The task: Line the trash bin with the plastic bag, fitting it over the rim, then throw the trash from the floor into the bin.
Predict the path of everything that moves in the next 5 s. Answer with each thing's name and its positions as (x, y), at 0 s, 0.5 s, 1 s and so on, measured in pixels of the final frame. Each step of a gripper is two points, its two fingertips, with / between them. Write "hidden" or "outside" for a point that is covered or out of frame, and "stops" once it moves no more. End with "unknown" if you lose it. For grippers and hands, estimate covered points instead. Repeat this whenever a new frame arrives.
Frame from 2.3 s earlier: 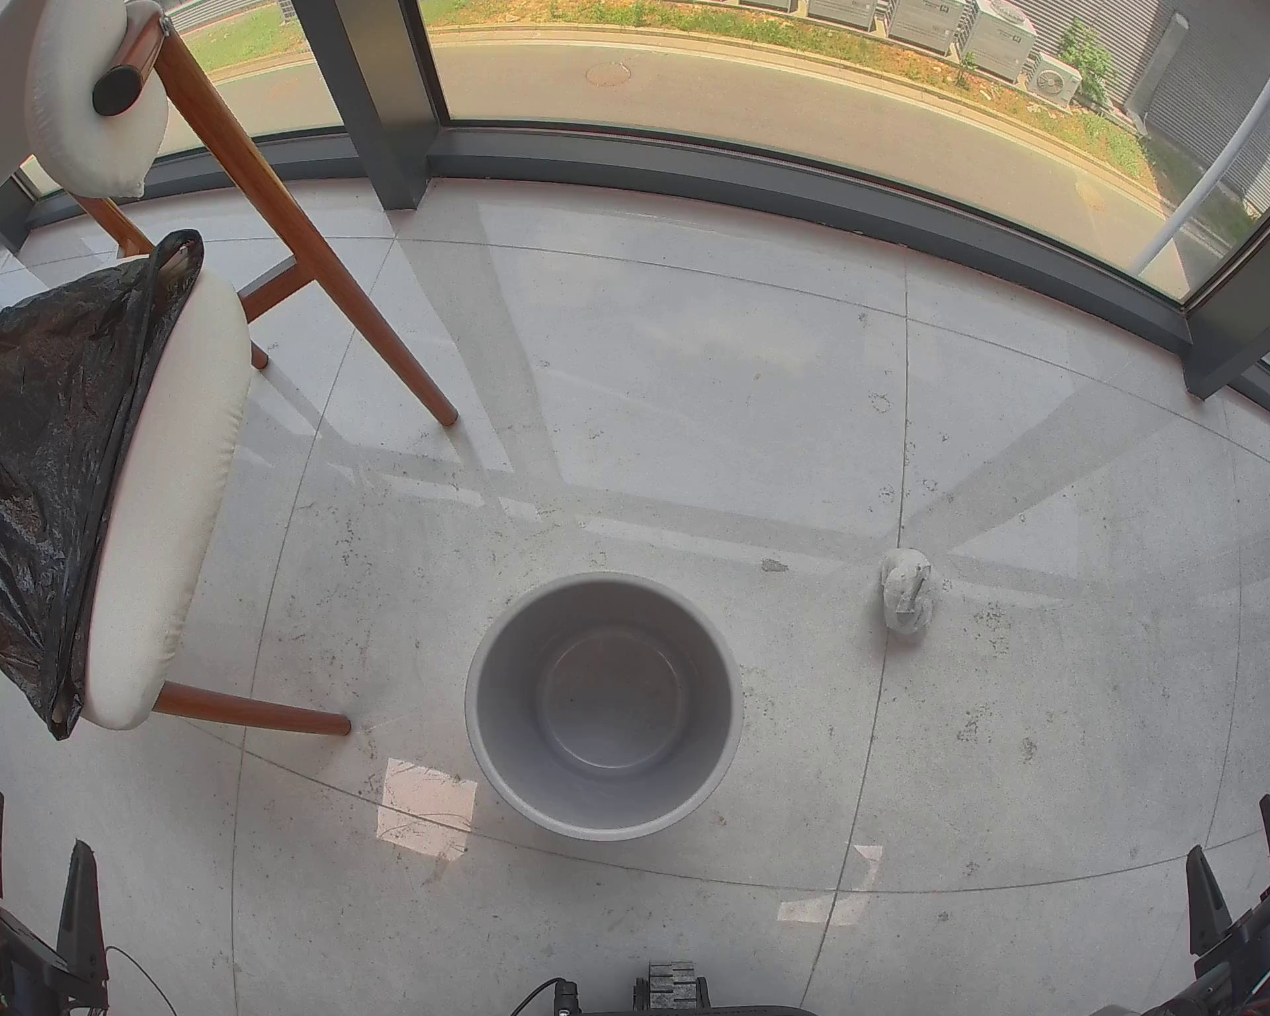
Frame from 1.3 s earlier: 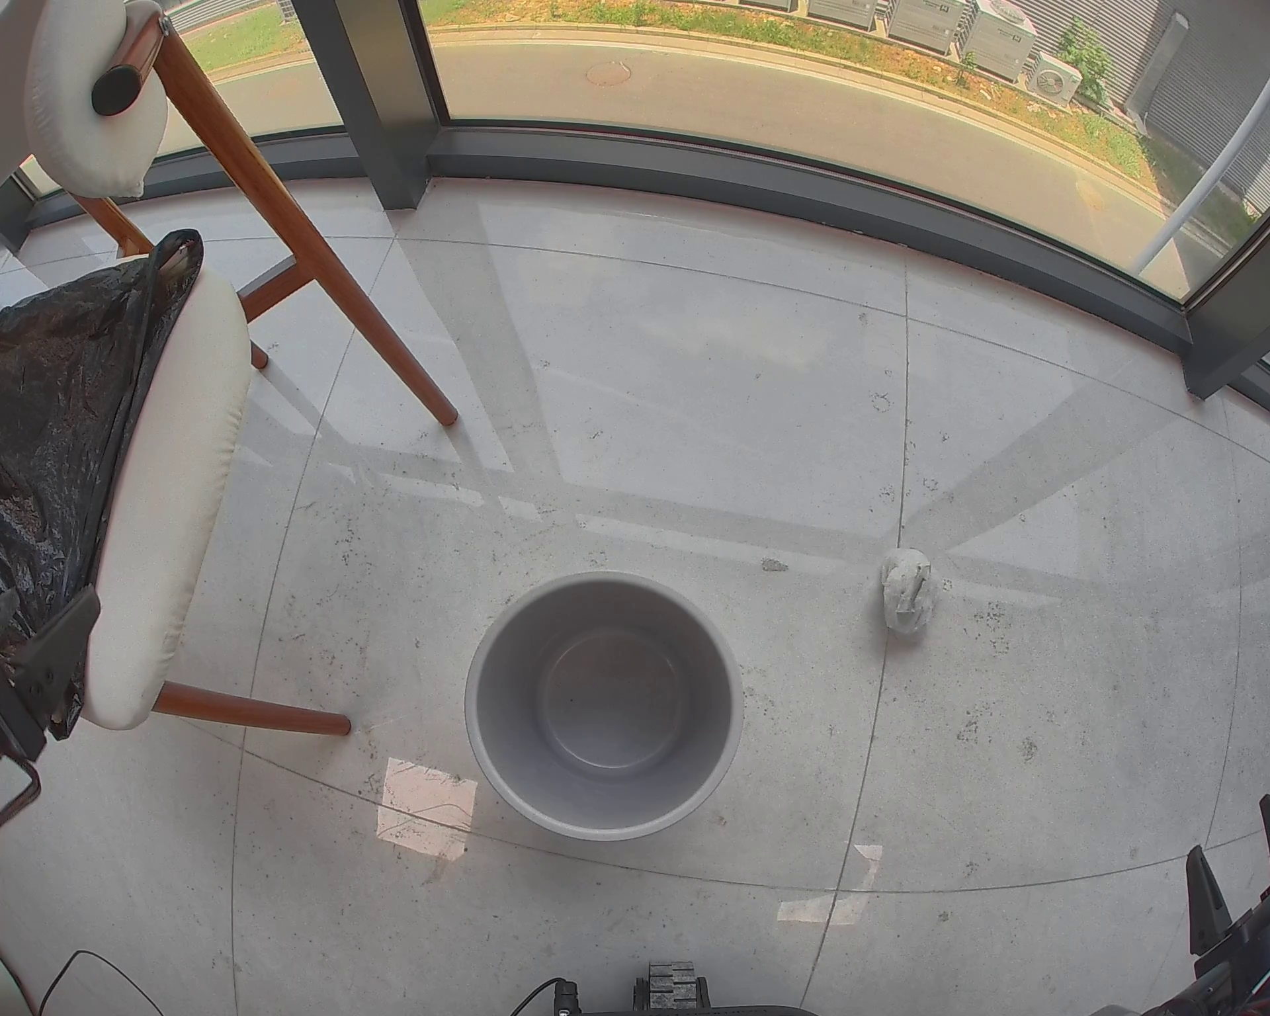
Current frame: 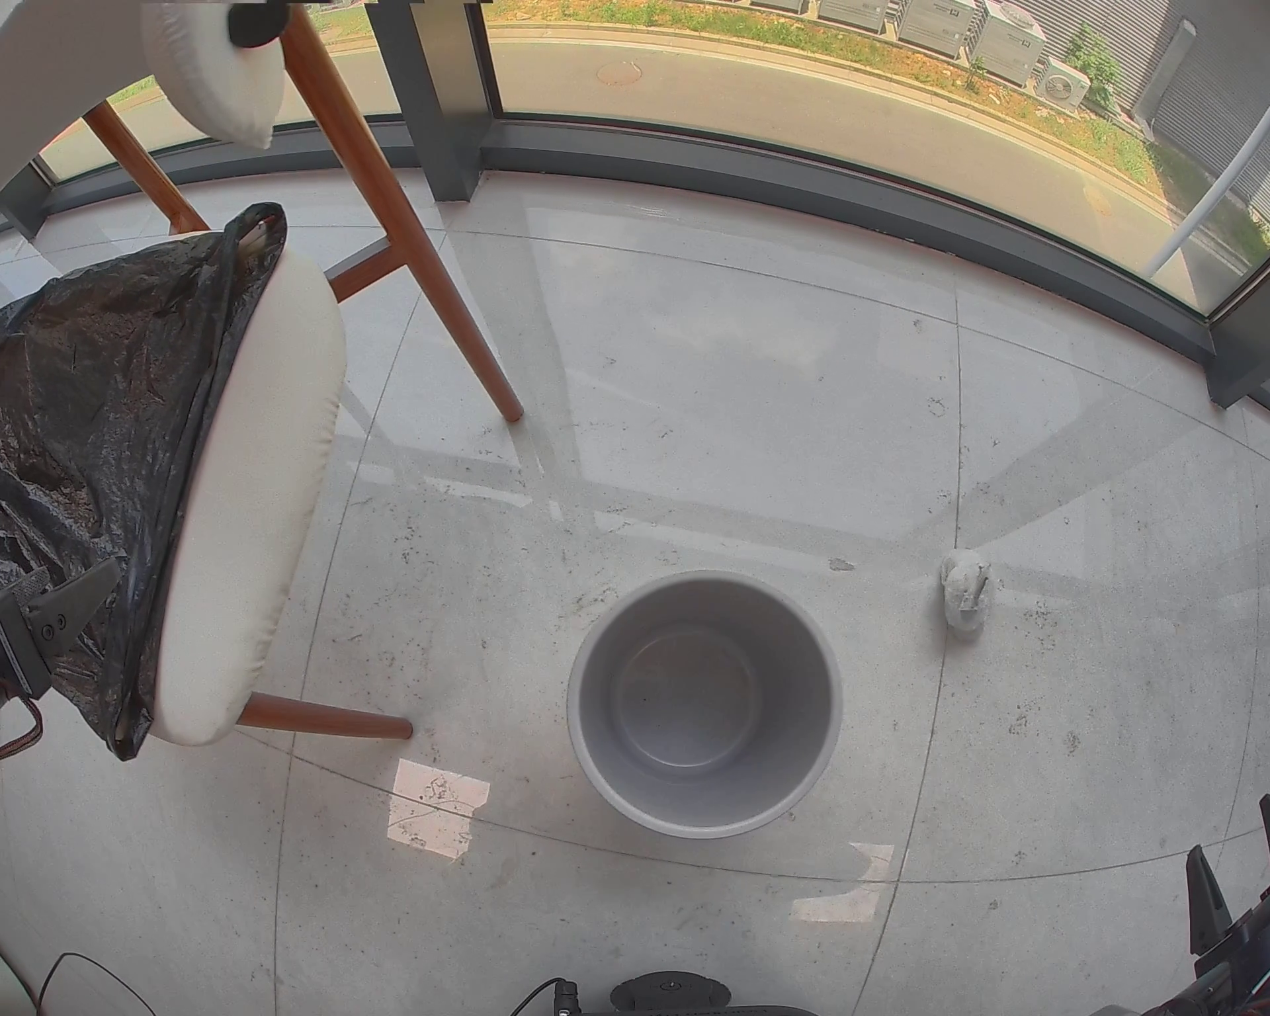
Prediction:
black plastic bag: (115, 441) (143, 449) (171, 458) (198, 466) (198, 468) (198, 469) (198, 472) (194, 472) (232, 456) (230, 467) (214, 486)
robot's left gripper: (48, 575)/(113, 567) (54, 539)/(118, 529) (62, 501)/(128, 499) (117, 417)/(200, 398) (219, 476)/(335, 469) (237, 449)/(356, 442) (254, 464)/(346, 466) (295, 485)/(302, 485) (337, 431)/(343, 430) (331, 376)/(333, 370) (312, 317)/(312, 309)

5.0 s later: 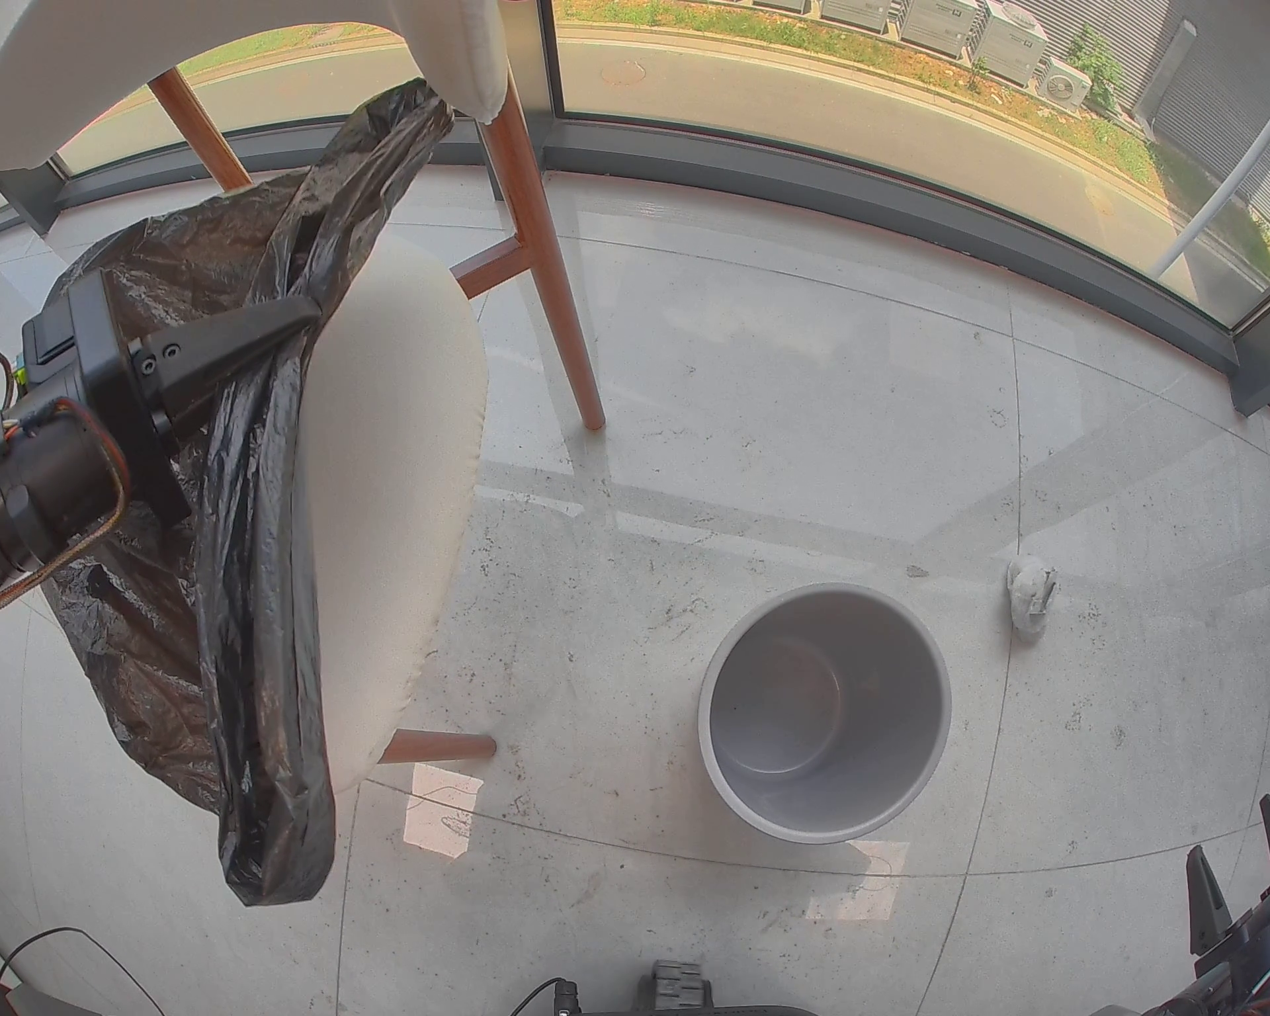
black plastic bag: (214, 486) (219, 500) (227, 516) (272, 537) (426, 572) (570, 668) (554, 707) (524, 704) (522, 704) (524, 700) (541, 675)
robot's left gripper: (312, 317)/(312, 309) (306, 317)/(304, 307) (330, 396)/(328, 387) (368, 465)/(366, 457) (476, 606)/(474, 599) (586, 745)/(587, 744) (539, 734)/(541, 732) (434, 675)/(436, 673) (403, 727)/(403, 725) (507, 768)/(509, 767) (521, 760)/(524, 759)

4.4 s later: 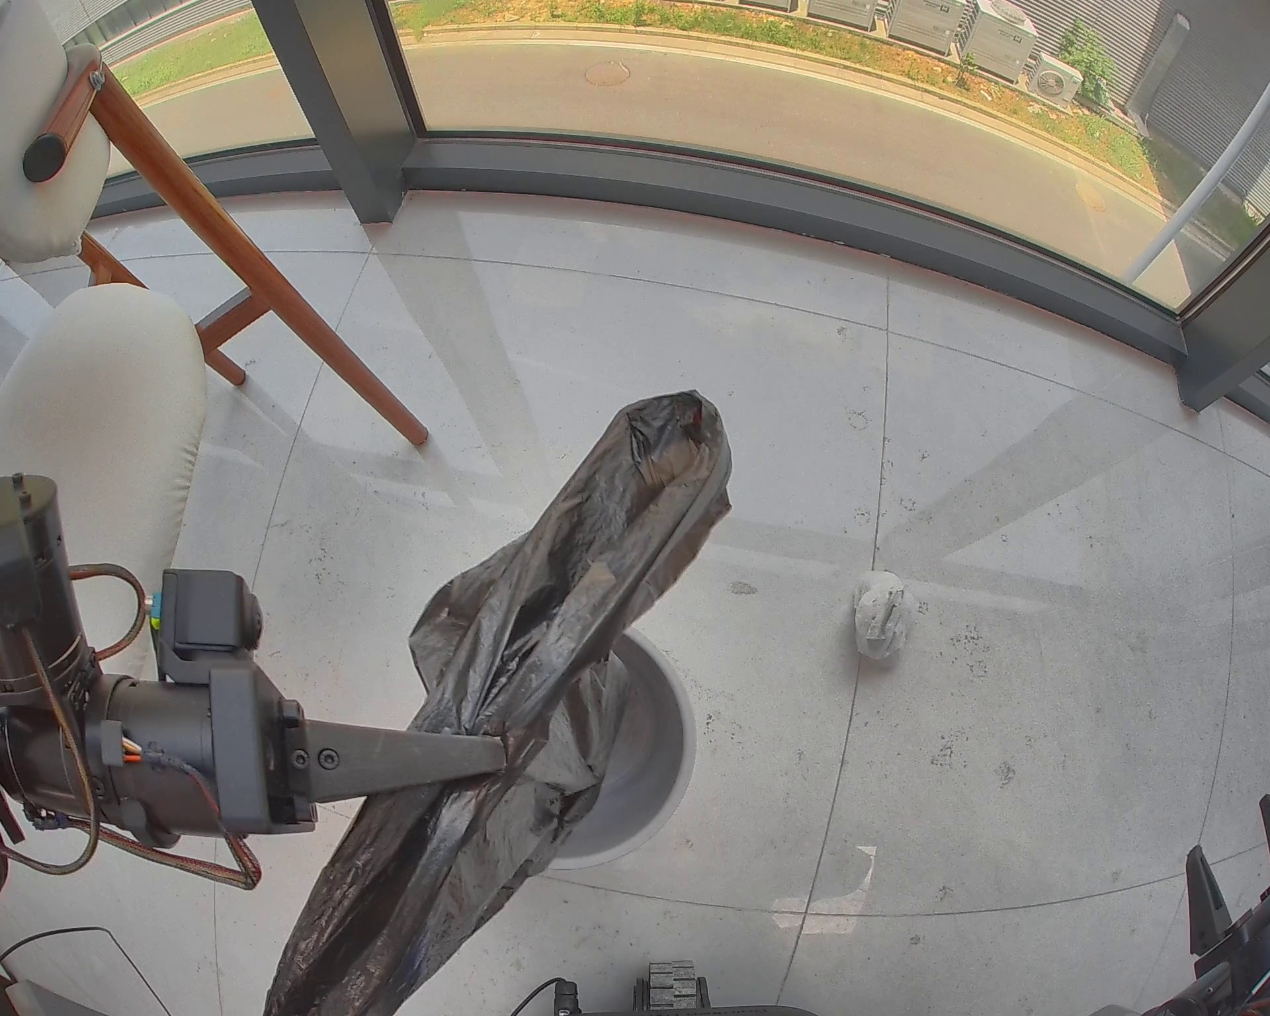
black plastic bag: (520, 704) (538, 680) (556, 655) (563, 677) (569, 698) (569, 701) (569, 703) (568, 705) (565, 707) stops
robot's left gripper: (494, 755)/(496, 754) (517, 775)/(520, 774) (573, 660)/(577, 659) (589, 752)/(593, 752) (575, 737)/(579, 737) (575, 739)/(579, 739) (576, 742)/(580, 742) (575, 742)/(580, 742) (572, 750)/(577, 750) stops
robot's right gripper: (1195, 849)/(1262, 803) (1195, 849)/(1262, 803) (1195, 849)/(1262, 803) (1188, 856)/(1258, 804) (1198, 846)/(1262, 800) outside (1158, 541)/(1151, 613) (886, 487)/(944, 589) (733, 467)/(825, 571) (644, 507)/(751, 594) (583, 512)/(696, 594)

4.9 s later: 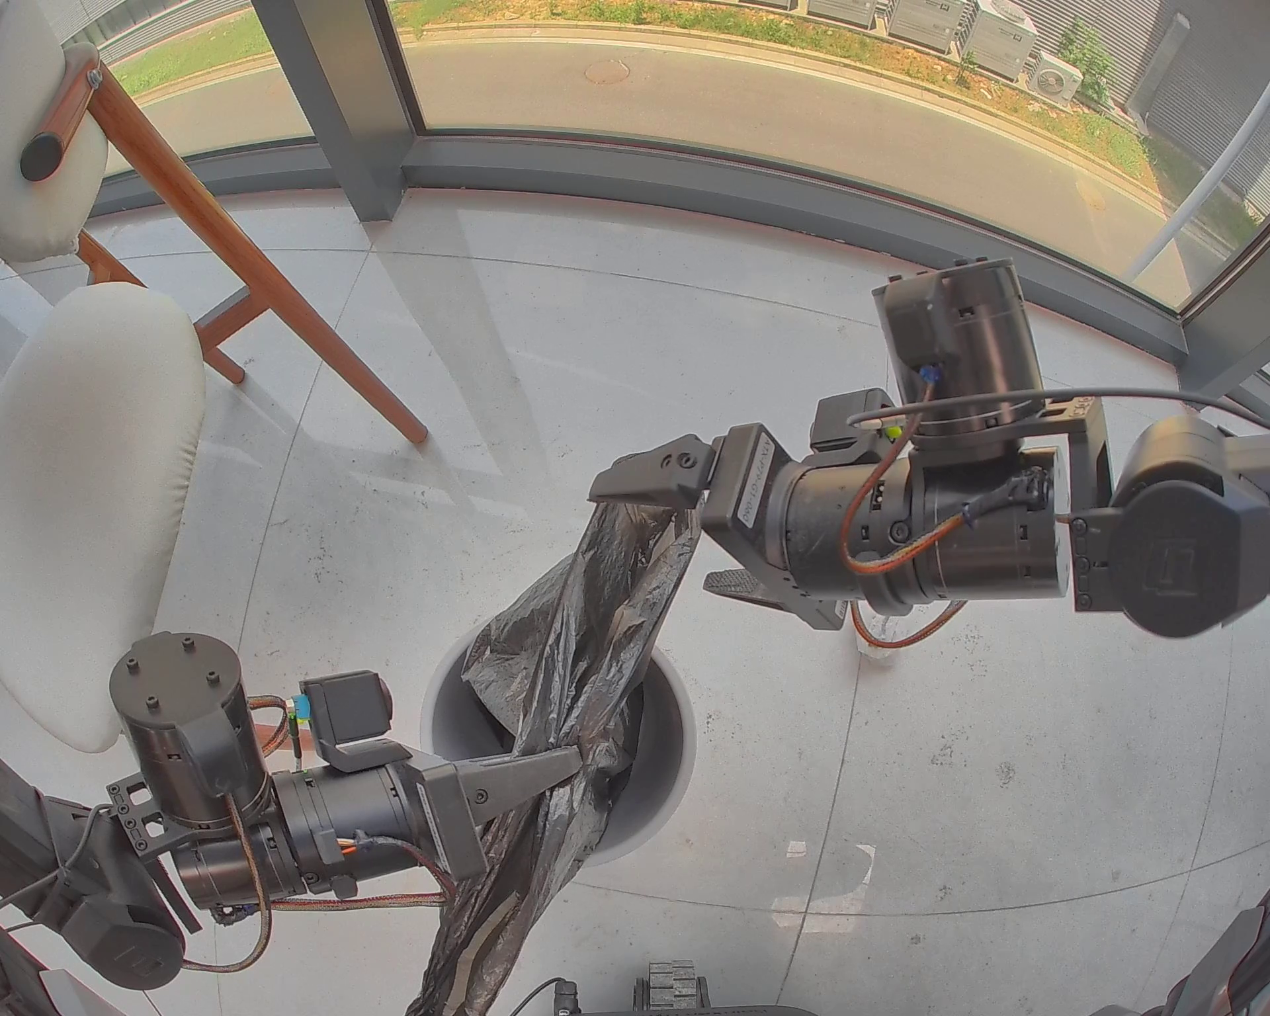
black plastic bag: (563, 714) (561, 714) (558, 714) (558, 714) (558, 713) (555, 717) (551, 720) (547, 720) (541, 714) (587, 708) (601, 702)
robot's left gripper: (570, 758)/(574, 759) (568, 757)/(572, 758) (560, 755)/(565, 756) (560, 755)/(564, 756) (559, 754)/(564, 755) (558, 758)/(563, 759) (556, 754)/(561, 755) (553, 753)/(558, 754) (544, 734)/(548, 735) (509, 698)/(589, 701) (520, 741)/(600, 743)
robot's right gripper: (594, 501)/(706, 586) (558, 532)/(674, 607) (608, 574)/(726, 644) (594, 600)/(712, 662) (589, 614)/(708, 672) (612, 644)/(652, 662) (616, 665)/(621, 667) (611, 659)/(616, 661) (607, 619)/(612, 621) stops

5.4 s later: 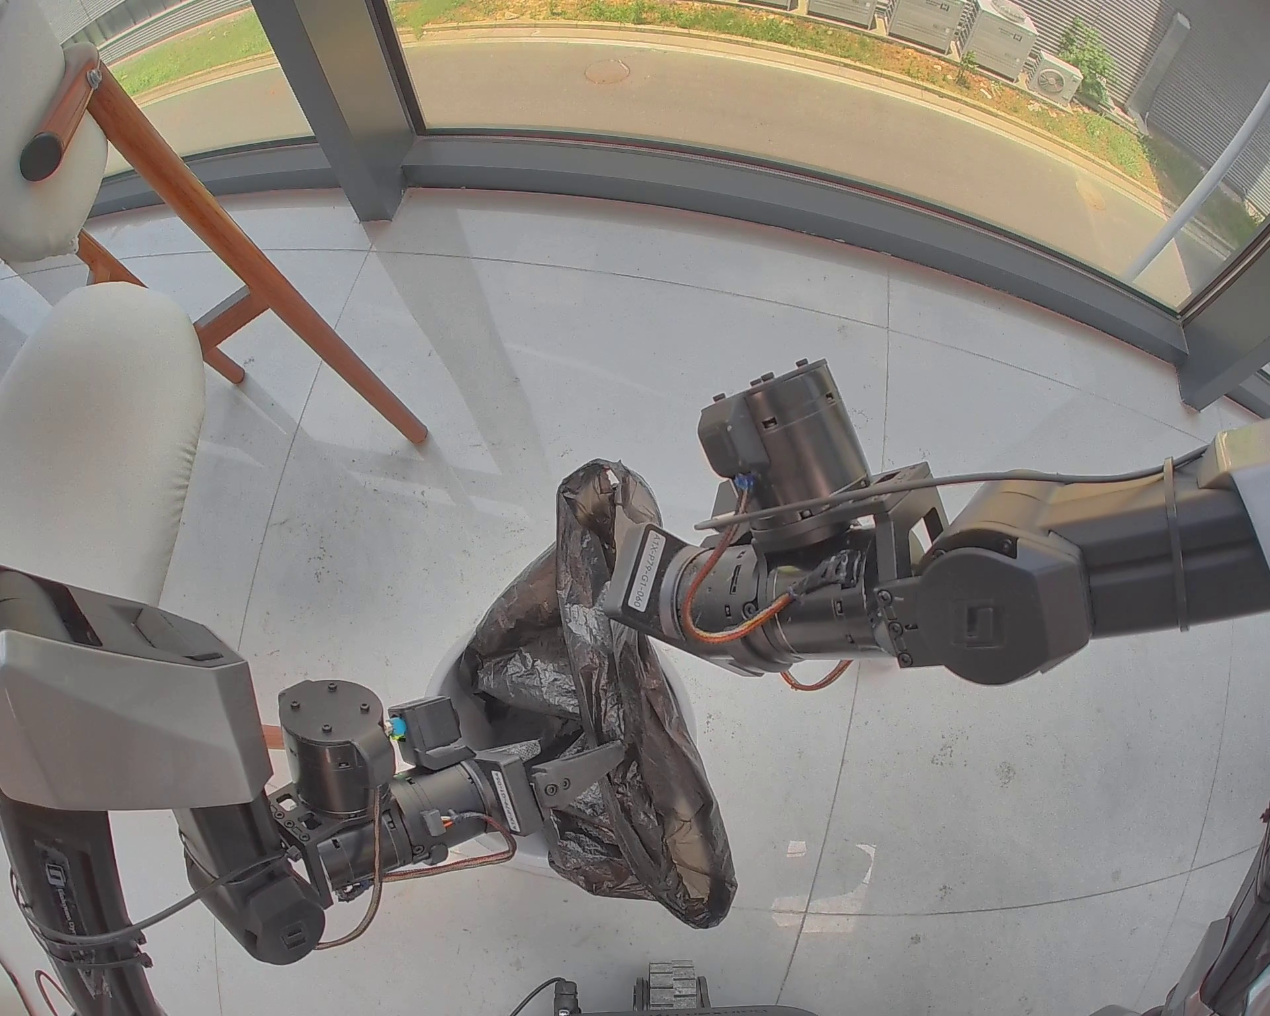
black plastic bag: (601, 701) (605, 693) (610, 676) (614, 674) (596, 675) (567, 672) (561, 685) (550, 689) (550, 689) (547, 695) (544, 706)
robot's left gripper: (535, 749)/(615, 751) (578, 746)/(621, 744) (617, 715)/(621, 714) (567, 703)/(571, 702) (467, 661)/(470, 660) (409, 616)/(412, 615) (402, 620)/(405, 619) (386, 620)/(389, 618) (387, 625)/(390, 624) (387, 628)/(391, 626) (388, 670)/(391, 669)
robot's right gripper: (610, 612)/(615, 615) (607, 609)/(613, 611) (609, 604)/(615, 606) (651, 594)/(656, 596) (716, 589)/(720, 591) (727, 609)/(732, 611) (733, 638)/(738, 640) (705, 628)/(795, 657) (652, 681)/(755, 705) (677, 708)/(691, 711) (705, 732)/(710, 733)

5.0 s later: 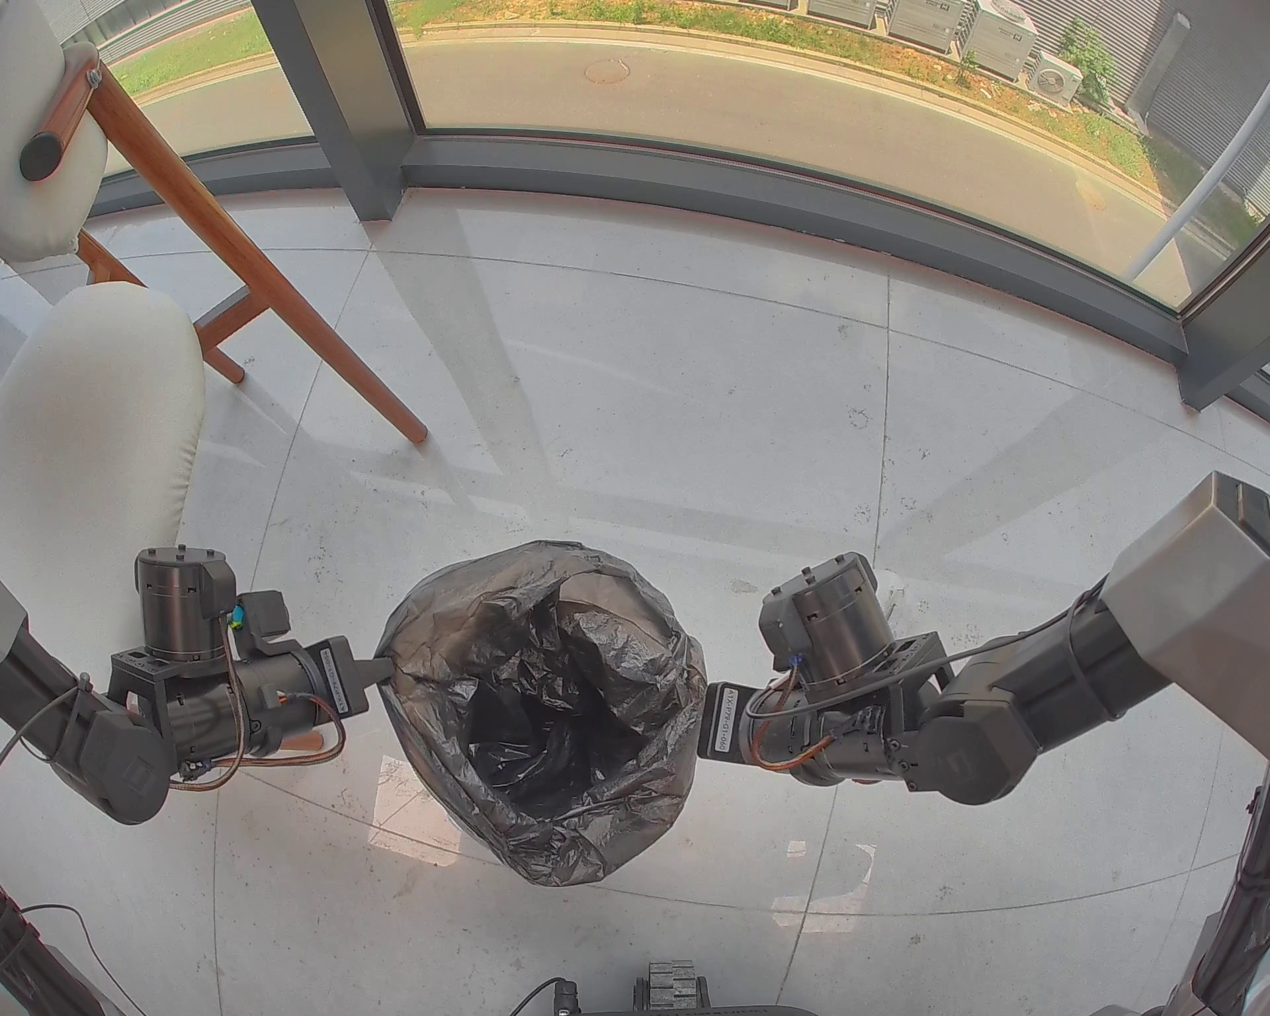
black plastic bag: (544, 706) (558, 724) (558, 724) (558, 724) (558, 720) (560, 656) (538, 610) (484, 608) (431, 605) (406, 658) (401, 747)
robot's left gripper: (388, 670)/(391, 669) (376, 690)/(380, 689) (365, 706)/(382, 703) (311, 694)/(392, 693) (319, 617)/(395, 613) (320, 606)/(395, 604) (310, 566)/(384, 561) (303, 563)/(376, 555) (298, 561)/(371, 556) (273, 562)/(344, 552) (274, 561)/(345, 551)
robot's right gripper: (705, 732)/(710, 733) (720, 746)/(724, 747) (731, 728)/(736, 729) (785, 711)/(789, 712) (841, 681)/(845, 683) (827, 650)/(831, 651) (832, 625)/(836, 627) (825, 619)/(829, 621) (812, 618)/(816, 619) (800, 632)/(804, 634) (787, 650)/(837, 657)

